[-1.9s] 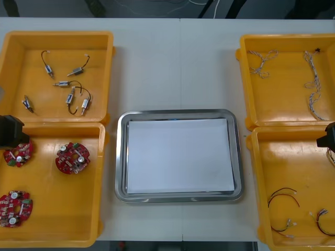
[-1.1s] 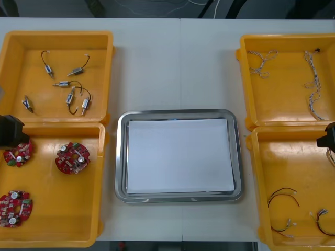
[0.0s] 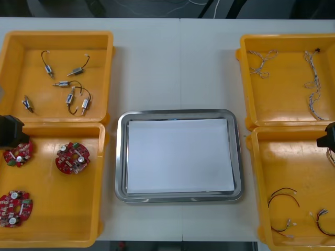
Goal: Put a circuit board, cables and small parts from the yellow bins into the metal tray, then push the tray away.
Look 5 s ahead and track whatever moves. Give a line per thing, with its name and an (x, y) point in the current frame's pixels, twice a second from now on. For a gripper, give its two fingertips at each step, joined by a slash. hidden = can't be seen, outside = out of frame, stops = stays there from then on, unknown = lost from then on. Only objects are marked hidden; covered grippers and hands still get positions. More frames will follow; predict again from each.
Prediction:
left gripper: (29, 137)/(27, 142) (29, 137)/(27, 142) (29, 137)/(27, 142) (29, 137)/(27, 142) (29, 137)/(27, 142) (29, 137)/(27, 142) (29, 137)/(27, 143) (29, 139)/(27, 144) (26, 143)/(25, 149) (19, 151)/(17, 157) (16, 155)/(14, 160)

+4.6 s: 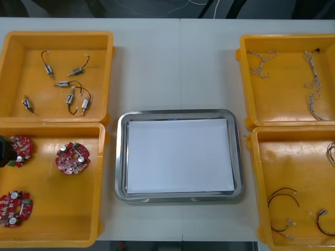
multicolored wire harness: (330, 227) (330, 227) (330, 227) (330, 227) (330, 227) (330, 227) (330, 227) (330, 227) (331, 223) (330, 210) (326, 195)
left gripper: (17, 153)/(16, 158) (15, 155)/(13, 160) (13, 157)/(11, 162) (16, 160)/(11, 171) (20, 163)/(11, 180) (23, 166)/(11, 189) (24, 169)/(13, 192) (27, 175)/(14, 199) (27, 181)/(16, 204) (31, 186)/(21, 207) (33, 192)/(23, 213)
right gripper: outside outside (321, 189)/(320, 195) (319, 194)/(318, 199) (317, 199)/(315, 204) (315, 203)/(313, 209) (314, 204)/(312, 209) (316, 205)/(314, 210) (317, 199)/(315, 204) (315, 185)/(314, 190) (310, 169)/(308, 174)

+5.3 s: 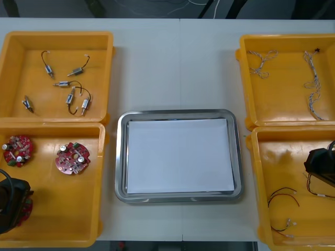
round red circuit board: (14, 209) (14, 210) (13, 210) (13, 211) (7, 208) (0, 199) (0, 177) (15, 163) (48, 149) hidden hidden
multicolored wire harness: (322, 188) (320, 183) (317, 180) stops
left gripper: (33, 192)/(23, 213) (31, 195)/(23, 211) (29, 198)/(23, 209) (29, 200)/(24, 209) (22, 198)/(17, 207) (11, 191)/(7, 199) (4, 172)/(0, 180) (33, 155)/(28, 164) (63, 149)/(57, 156) (95, 145)/(88, 153) (127, 141)/(120, 149)
right gripper: (306, 162)/(305, 166) (304, 156)/(302, 160) (301, 153)/(298, 158) (305, 152)/(302, 157) (312, 157)/(317, 168) (319, 168)/(333, 186) (325, 175)/(334, 192) (325, 174)/(334, 194) (312, 173)/(321, 193) (311, 174)/(319, 194) (309, 174)/(317, 195)

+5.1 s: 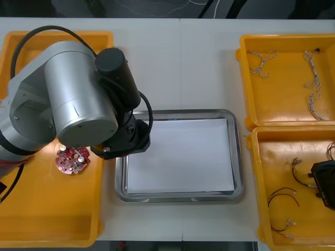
multicolored wire harness: (316, 179) (316, 179) (316, 179) (318, 180) (322, 181) (326, 183) (323, 165) (320, 148) (297, 141) (269, 137) (237, 139)
left gripper: (133, 140)/(127, 148) (143, 149)/(137, 157) (153, 158)/(147, 166) (158, 162)/(152, 171) (160, 163)/(155, 172) (162, 164)/(157, 173) (161, 159)/(149, 171) (159, 153)/(142, 169) (137, 139)/(117, 154) (110, 123)/(87, 135) (76, 111)/(51, 120)
right gripper: (308, 175)/(316, 195) (307, 174)/(314, 194) (305, 174)/(313, 194) (311, 175)/(317, 192) (322, 178)/(324, 189) (333, 181)/(332, 186) (331, 162)/(330, 167) (330, 143)/(328, 148) (306, 136)/(305, 141) (276, 133)/(278, 138) (245, 136)/(247, 142)

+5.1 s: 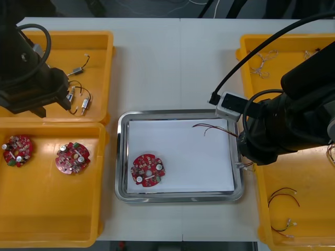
multicolored wire harness: (230, 140) (209, 152) (207, 160) (205, 168) (202, 173) stops
left gripper: (69, 109)/(44, 117) (46, 99)/(20, 101) (27, 93)/(11, 96) (9, 87)/(2, 91) (10, 91)/(1, 97) (22, 96)/(3, 103) (27, 99)/(6, 107) (30, 100)/(10, 107) (33, 101)/(14, 108) (37, 103)/(18, 110) (38, 105)/(19, 111)
right gripper: (239, 138)/(241, 143) (221, 147)/(223, 152) (217, 155)/(218, 160) (212, 163)/(213, 168) (208, 169)/(209, 174) (207, 171)/(208, 176) (205, 165)/(206, 181) (209, 160)/(210, 180) (225, 131)/(231, 145) (264, 102)/(267, 107) (302, 92)/(305, 97)

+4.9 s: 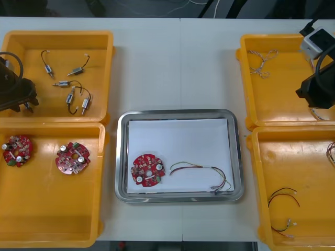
small metal solenoid: (28, 104) (28, 104) (28, 104) (28, 105) (29, 105) (30, 106) (32, 96) (44, 85) (71, 85) (100, 101) (125, 122)
left gripper: (38, 105)/(19, 111) (38, 105)/(20, 111) (39, 103)/(20, 110) (37, 104)/(23, 110) (35, 105)/(25, 109) (33, 107)/(28, 109) (36, 97)/(30, 99) (47, 86)/(40, 89) (74, 86)/(67, 88) (103, 100)/(96, 103) (128, 121)/(122, 124)
right gripper: (296, 91)/(300, 97) (324, 94)/(327, 99) (320, 100)/(323, 106) (317, 96)/(319, 102) (314, 92)/(316, 98) (311, 88)/(312, 94) (306, 93)/(310, 98) (306, 91)/(308, 100) (307, 92)/(308, 100) (307, 89)/(308, 95) (306, 81)/(307, 86)

